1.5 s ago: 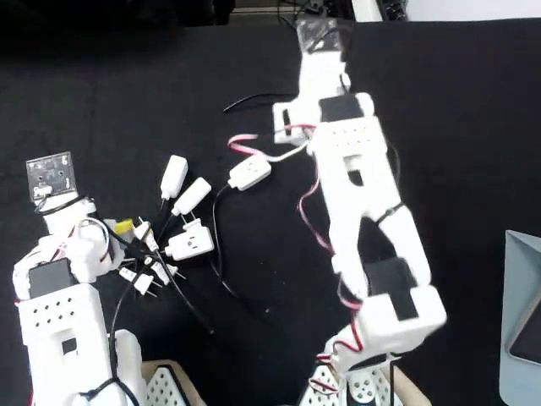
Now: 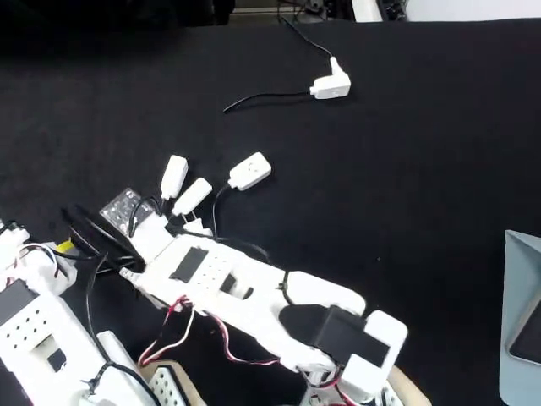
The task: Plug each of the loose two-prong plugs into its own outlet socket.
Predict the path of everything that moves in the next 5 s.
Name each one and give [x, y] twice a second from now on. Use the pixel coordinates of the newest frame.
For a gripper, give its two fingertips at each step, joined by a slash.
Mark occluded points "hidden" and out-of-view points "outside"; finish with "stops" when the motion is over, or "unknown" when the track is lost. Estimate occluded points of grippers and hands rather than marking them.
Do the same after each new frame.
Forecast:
white outlet socket with black cord: [190, 244] hidden hidden [213, 239] stops
white outlet socket with black cord: [174, 177] hidden hidden [219, 153] stops
white outlet socket with black cord: [192, 196] hidden hidden [211, 191] stops
white two-prong plug with black cord: hidden hidden hidden [275, 156] [293, 172] [306, 183] stops
white two-prong plug with black cord: [139, 281] [145, 278] [151, 275] [156, 275] stops
white two-prong plug with black cord: [195, 230] hidden hidden [206, 229] stops
right gripper: [140, 261]/[154, 244] [164, 240]/[174, 228] [187, 220]/[195, 213] [264, 197]/[272, 194] [315, 215]/[326, 213] [316, 236]/[332, 232] [312, 238]/[333, 233] [310, 239]/[333, 234] [312, 244]/[333, 238] [314, 249]/[332, 244] [315, 250]/[331, 246]

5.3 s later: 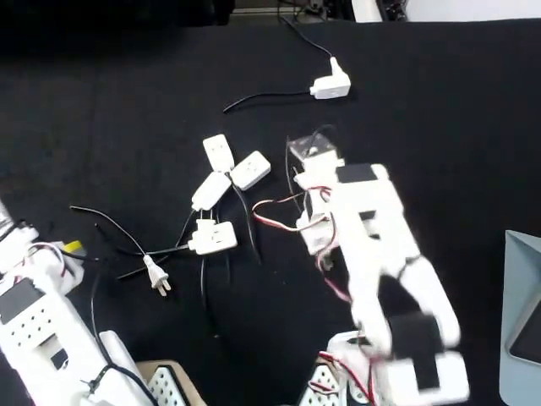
white outlet socket with black cord: [213, 239] [213, 239] [213, 239] [213, 239] [213, 239] [213, 239] [213, 239] hidden hidden [264, 255] [264, 256]
white two-prong plug with black cord: [324, 255] [292, 219] [251, 213] hidden [273, 202] [279, 199] [284, 196] [299, 194] [330, 183] [343, 177] [343, 177]
white two-prong plug with black cord: [157, 276] [157, 276] [157, 276] hidden [157, 276] [157, 276] [158, 276] [162, 278] [172, 282] [183, 284] hidden
left gripper: [72, 247]/[80, 242] [111, 207]/[140, 204] [148, 185]/[191, 190] [180, 192]/[230, 206] [182, 206]/[227, 225] [188, 222]/[221, 248] [203, 230]/[226, 256] [216, 224]/[233, 245] [239, 229]/[254, 251] [257, 240]/[271, 263] [258, 242]/[271, 265]
right gripper: [315, 246]/[330, 241] [286, 214]/[301, 208] [246, 212]/[259, 204] [233, 227]/[245, 217] [256, 216]/[268, 206] [274, 203]/[286, 194] [279, 202]/[290, 193] [294, 199]/[304, 189] [325, 188]/[335, 178] [338, 181]/[349, 173] [338, 181]/[349, 173]

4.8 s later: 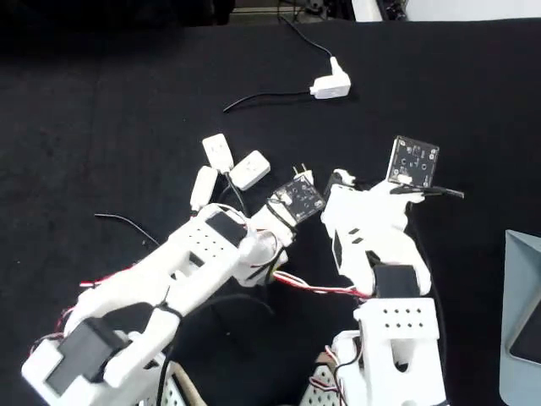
white outlet socket with black cord: [265, 259] [262, 252] [259, 245] [257, 244] [262, 252] [265, 258] [262, 258] [254, 235] [244, 215] [243, 212] [247, 208]
white outlet socket with black cord: [218, 153] [216, 150] [214, 146] hidden [213, 145] [213, 145] [212, 142] [206, 131] stops
white two-prong plug with black cord: [343, 177] [343, 177] [343, 177] [343, 177] [343, 177] [367, 175] [380, 172] stops
left gripper: [260, 245]/[272, 269] [256, 236]/[269, 259] [252, 228]/[266, 249] [231, 202]/[247, 220] [231, 203]/[255, 224] [257, 239]/[276, 262] [264, 247]/[283, 271] [255, 221]/[269, 241] [240, 197]/[255, 213] [233, 187]/[247, 203] [238, 193]/[252, 209]
right gripper: [338, 181]/[349, 173] [338, 181]/[349, 173] [338, 181]/[349, 173] [338, 181]/[349, 173] [338, 181]/[349, 173] [359, 179]/[371, 171] [372, 177]/[384, 168] stops

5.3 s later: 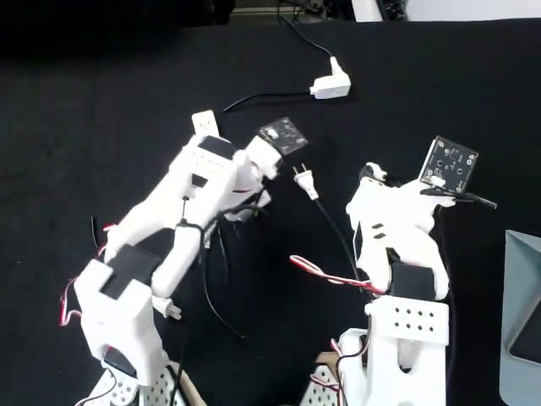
white outlet socket with black cord: [249, 206] [263, 213] [252, 203] [260, 211] [262, 231] [259, 243] stops
white two-prong plug with black cord: [376, 171] [376, 171] [376, 171] [376, 171] [376, 171] [371, 175] [315, 189] [287, 210] [280, 222] hidden hidden
left gripper: [241, 196]/[254, 213] [262, 206]/[279, 223] [246, 201]/[260, 217] [253, 209]/[267, 226] [255, 226]/[268, 245] [243, 243]/[256, 264] [198, 229]/[212, 238] [168, 251]/[178, 250] [152, 273]/[158, 267] [147, 274]/[154, 268] [147, 275]/[154, 269]
right gripper: [369, 176]/[380, 167] [369, 176]/[380, 167] [369, 176]/[380, 167] [369, 176]/[380, 167] [369, 176]/[380, 167] [363, 180]/[375, 172] [309, 194]/[321, 185] [282, 216]/[295, 208] [273, 232]/[287, 226] [270, 236]/[285, 230] [270, 236]/[285, 230]

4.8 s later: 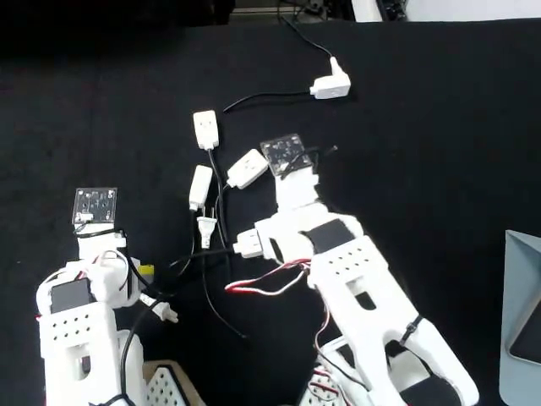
white outlet socket with black cord: [258, 241] [259, 241] [257, 242] [277, 204] [320, 149] [347, 125] [347, 133] stops
white two-prong plug with black cord: hidden hidden [306, 183] [306, 183] [306, 183] [306, 183] [306, 183] hidden [306, 183] [301, 185] [274, 197]
right gripper: [270, 236]/[284, 229] [271, 237]/[285, 231] [268, 238]/[282, 232] [287, 200]/[301, 195] [334, 148]/[349, 148] [361, 121]/[379, 125] [340, 134]/[363, 136] [294, 159]/[318, 156] [310, 186]/[334, 183] [343, 200]/[365, 198] [312, 230]/[329, 222]

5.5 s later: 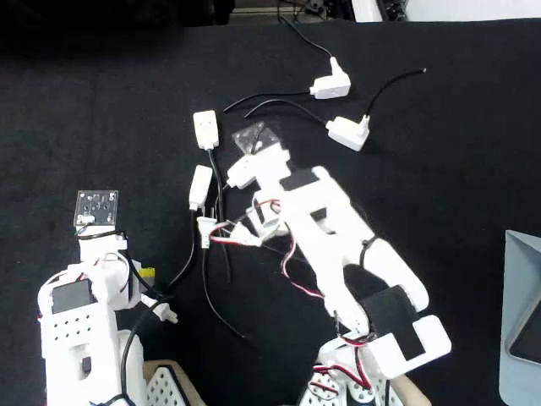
white outlet socket with black cord: [200, 187] [200, 187] [202, 185] [199, 169] [202, 174] stops
white outlet socket with black cord: [248, 168] [248, 168] [248, 167] [250, 156] stops
white two-prong plug with black cord: [243, 236] [243, 235] [248, 230] [252, 216] [274, 210] [280, 209] [279, 211] [275, 217] [315, 204] [325, 218] [317, 249]
white two-prong plug with black cord: [160, 309] [160, 309] [163, 307] [171, 297] [166, 302] stops
white two-prong plug with black cord: [206, 229] [206, 229] [208, 226] [208, 214] [209, 221] stops
right gripper: [268, 227]/[286, 217] [295, 253]/[310, 246] [328, 263]/[338, 260] [339, 226]/[348, 224] [335, 141]/[349, 140] [305, 164]/[327, 162] [277, 198]/[301, 198] [272, 206]/[290, 208] [309, 193]/[323, 194] [318, 213]/[333, 211] [306, 238]/[323, 233]

